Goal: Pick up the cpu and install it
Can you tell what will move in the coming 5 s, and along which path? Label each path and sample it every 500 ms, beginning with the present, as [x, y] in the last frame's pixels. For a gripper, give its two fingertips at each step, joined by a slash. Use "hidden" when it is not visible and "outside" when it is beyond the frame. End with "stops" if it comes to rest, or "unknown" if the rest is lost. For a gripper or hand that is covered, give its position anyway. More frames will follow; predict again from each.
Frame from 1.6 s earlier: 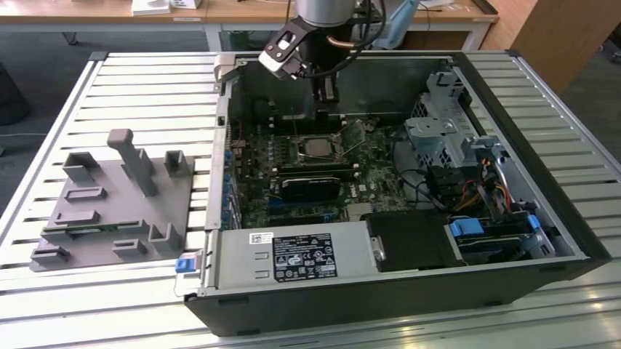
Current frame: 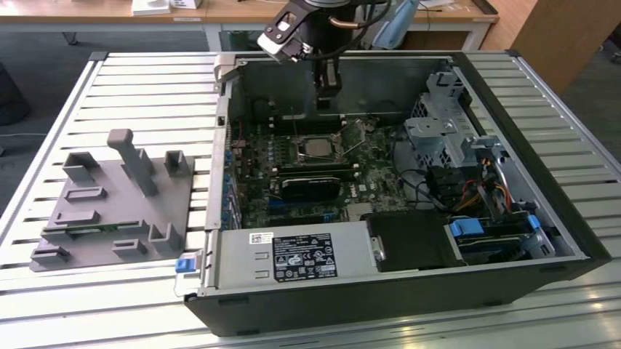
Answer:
gripper: [322, 116]/[322, 116] [330, 117]/[329, 117] [332, 118]/[332, 117] [336, 119]/[336, 118] [337, 121]/[336, 120] [338, 121]/[337, 121] [341, 121]/[341, 121] [346, 122]/[346, 121] [354, 122]/[354, 122] [357, 124]/[357, 124] [360, 127]/[360, 127]

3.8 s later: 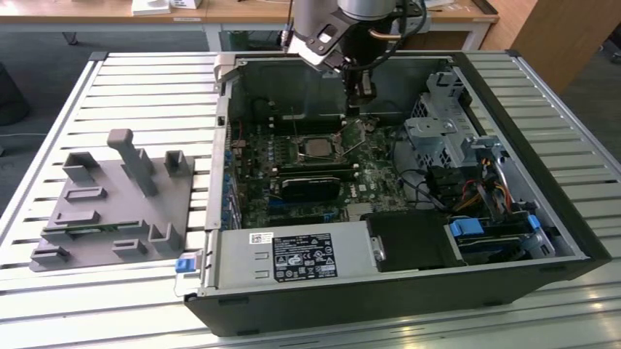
gripper: [351, 122]/[351, 121] [356, 123]/[356, 123] [358, 126]/[358, 126] [362, 128]/[362, 127] [365, 128]/[365, 128] [368, 129]/[368, 129] [370, 130]/[370, 130] [372, 131]/[372, 131] [374, 132]/[373, 132] stops

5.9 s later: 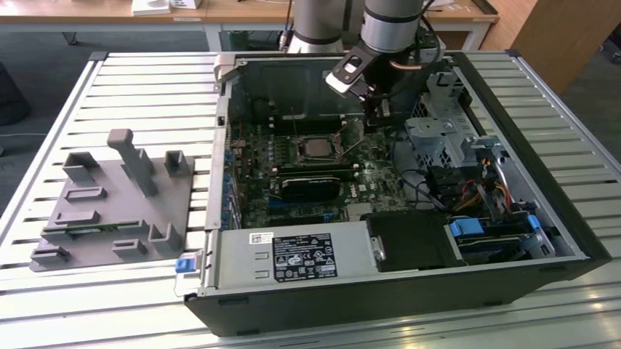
metal CPU socket retention bracket: [350, 136] [349, 135] [348, 134] [346, 134] [345, 133] [344, 133] [343, 133] [342, 133] stops
gripper: [368, 137]/[367, 137] [365, 137]/[365, 137] [362, 138]/[362, 137] [360, 138]/[360, 138] [358, 138]/[358, 138] [355, 138]/[355, 138] [354, 138]/[354, 138] [352, 138]/[352, 138] [350, 138]/[350, 138] stops

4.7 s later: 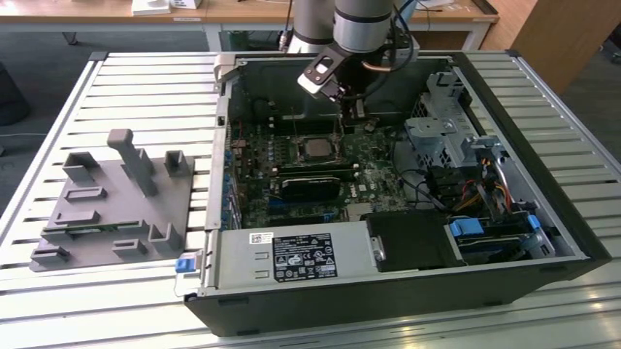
metal CPU socket retention bracket: [339, 132] [337, 132] [336, 132] [334, 133] [328, 135] [324, 136] [322, 139] [320, 141] [319, 143] stops
gripper: [347, 139]/[347, 138] [345, 139]/[345, 139] [343, 139]/[343, 139] [339, 140]/[339, 140] [330, 142]/[330, 142] [323, 143]/[323, 143] [317, 145]/[317, 144] [313, 147]/[313, 146] [311, 150]/[311, 149] stops

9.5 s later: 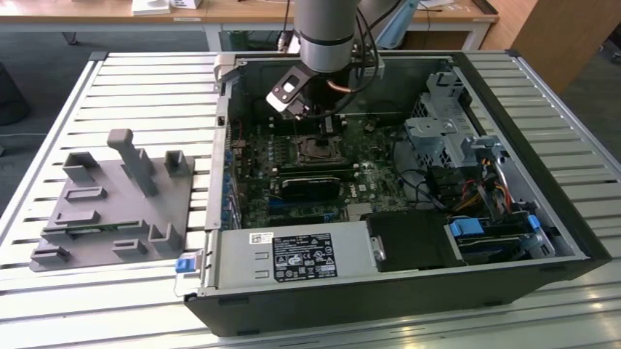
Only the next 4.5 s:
gripper: [322, 151]/[322, 151] [322, 150]/[322, 150] [322, 149]/[322, 149] [322, 148]/[322, 148] [322, 147]/[322, 147] [323, 145]/[322, 145] [323, 141]/[323, 141] [324, 133]/[324, 133] [324, 125]/[324, 125] [324, 125]/[323, 125]

